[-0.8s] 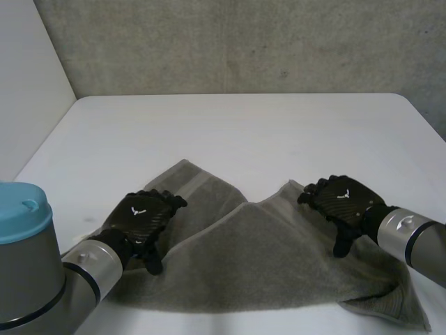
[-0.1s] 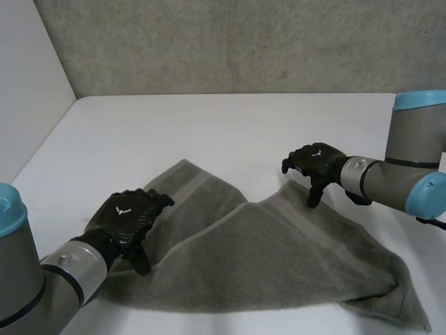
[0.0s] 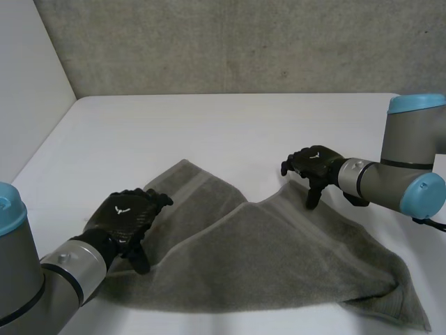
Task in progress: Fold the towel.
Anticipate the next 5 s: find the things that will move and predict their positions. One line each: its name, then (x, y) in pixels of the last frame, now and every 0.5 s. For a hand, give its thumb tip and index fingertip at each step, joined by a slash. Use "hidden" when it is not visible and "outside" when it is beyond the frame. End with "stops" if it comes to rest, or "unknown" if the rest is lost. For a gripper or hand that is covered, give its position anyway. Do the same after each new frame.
gray towel: (249, 254) (250, 253) (252, 252) (255, 246) (259, 240) (263, 234) (213, 70) (210, 161) (218, 165) (227, 169) (220, 101)
left robot hand: (144, 271)/(171, 203) (143, 270)/(170, 202) (139, 268)/(165, 203) (122, 263)/(141, 211) (104, 257)/(118, 218) (85, 251)/(100, 224) (38, 23)/(46, 4) (91, 163)/(100, 151) (96, 143)/(104, 129) (100, 123)/(109, 108) (88, 90)/(97, 75)
right robot hand: (310, 207)/(284, 174) (305, 200)/(288, 180) (304, 194)/(294, 184) (316, 189)/(307, 178) (329, 184)/(320, 173) (340, 175)/(332, 163) outside (337, 154)/(330, 142) (339, 137)/(330, 123) (341, 120)/(330, 105) (349, 80)/(336, 58)

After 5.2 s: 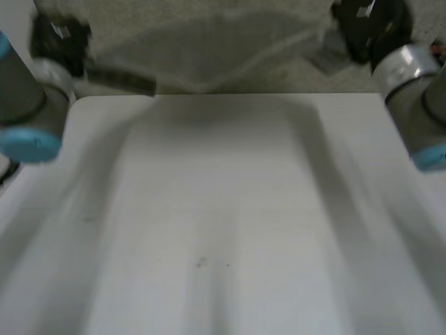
gray towel: (213, 54) (222, 166) (232, 180) (241, 190) (241, 189) (242, 188) (277, 193) (247, 195) (223, 200) (217, 203) (214, 204)
left robot hand: (79, 73)/(88, 59) (104, 202)/(123, 181) (119, 183)/(132, 166) (129, 169)/(139, 153) (125, 176)/(142, 144) (121, 182)/(145, 135) (117, 187)/(145, 134) (104, 188)/(132, 133) (111, 188)/(138, 131) (128, 200)/(153, 142) (142, 213)/(166, 153)
right robot hand: (354, 57)/(340, 31) (356, 198)/(331, 170) (357, 183)/(341, 162) (360, 175)/(351, 159) (369, 189)/(360, 174) (378, 204)/(369, 189) (428, 199)/(420, 183) (262, 184)/(245, 162) (204, 211)/(171, 164) (231, 213)/(206, 160) (261, 208)/(247, 154)

